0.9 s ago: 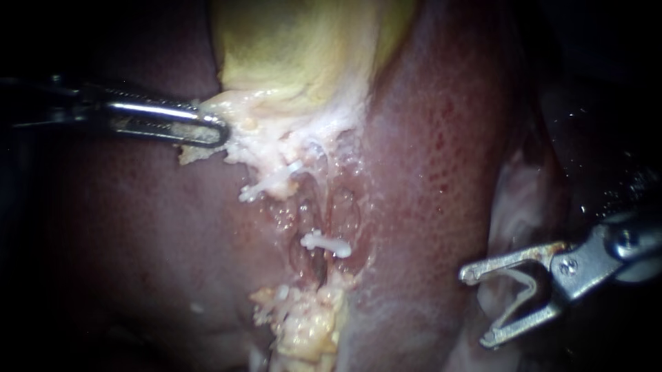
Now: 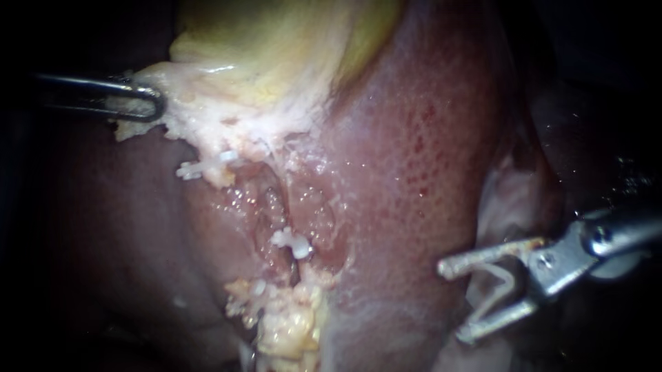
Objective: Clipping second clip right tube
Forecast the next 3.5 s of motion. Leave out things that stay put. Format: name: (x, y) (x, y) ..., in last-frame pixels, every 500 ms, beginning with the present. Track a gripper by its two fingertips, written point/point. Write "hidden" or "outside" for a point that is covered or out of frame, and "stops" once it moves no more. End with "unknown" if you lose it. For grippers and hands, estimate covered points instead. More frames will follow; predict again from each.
white surgical clip: (486, 296) (427, 266) (368, 237) (321, 219) (300, 220) (291, 235) (285, 250) (285, 253)
right gripper: (440, 267)/(458, 337) (388, 240)/(394, 303) (335, 213)/(329, 270) (295, 198)/(281, 247) (276, 202)/(263, 244) (262, 218)/(254, 261) (251, 239)/(247, 272) (247, 248)/(246, 266)

